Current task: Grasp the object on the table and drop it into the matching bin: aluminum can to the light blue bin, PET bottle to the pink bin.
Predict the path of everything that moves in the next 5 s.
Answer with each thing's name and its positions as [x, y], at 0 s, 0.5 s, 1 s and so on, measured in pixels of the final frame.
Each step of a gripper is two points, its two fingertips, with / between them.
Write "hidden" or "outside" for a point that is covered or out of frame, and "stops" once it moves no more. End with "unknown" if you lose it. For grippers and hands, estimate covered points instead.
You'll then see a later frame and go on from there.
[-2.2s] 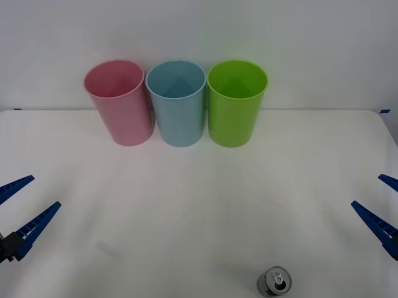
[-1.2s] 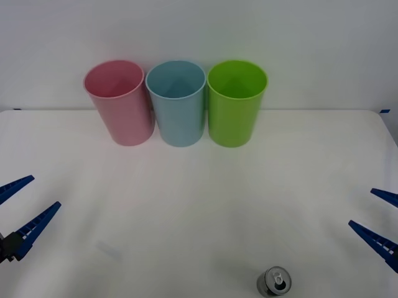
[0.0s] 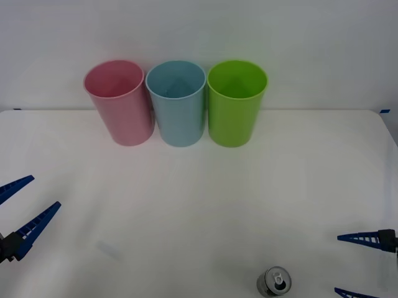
black aluminum can: [274, 282] [274, 282] [274, 282] [274, 282] [274, 282] [274, 282] [274, 285] [273, 289] [271, 280] [269, 249] [267, 205]
robot's right gripper: [338, 287]/[340, 239] outside/[321, 257] outside/[306, 254] outside/[293, 263] outside/[276, 265] outside/[264, 264] outside/[260, 265] [257, 293]/[258, 282] [256, 280]/[256, 277] [252, 247]/[253, 244] [251, 198]/[253, 196]

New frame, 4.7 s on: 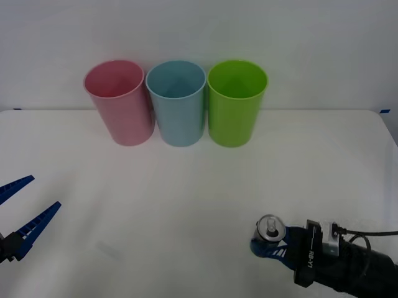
black aluminum can: [268, 236] [267, 191] [262, 156] [243, 120] [223, 84] [199, 61] [182, 48] [176, 46] hidden hidden hidden
robot's right gripper: [252, 230]/[253, 228] [251, 182]/[252, 180] [246, 147]/[247, 145] [230, 106]/[232, 105] [209, 74]/[211, 73] [188, 52]/[190, 51] [174, 41]/[177, 40] [168, 39]/[170, 38] [160, 40]/[179, 37] [154, 45]/[191, 38] [163, 65]/[199, 52]

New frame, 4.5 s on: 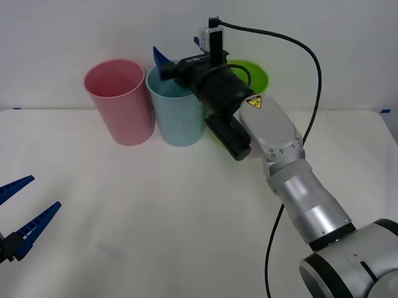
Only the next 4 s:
robot's right gripper: [155, 46]/[192, 38] [164, 67]/[200, 53] [186, 100]/[219, 79] [222, 142]/[250, 113] [270, 176]/[297, 145] [310, 207]/[337, 173] [340, 231]/[367, 196] [348, 240]/[374, 206] [345, 240]/[371, 208]

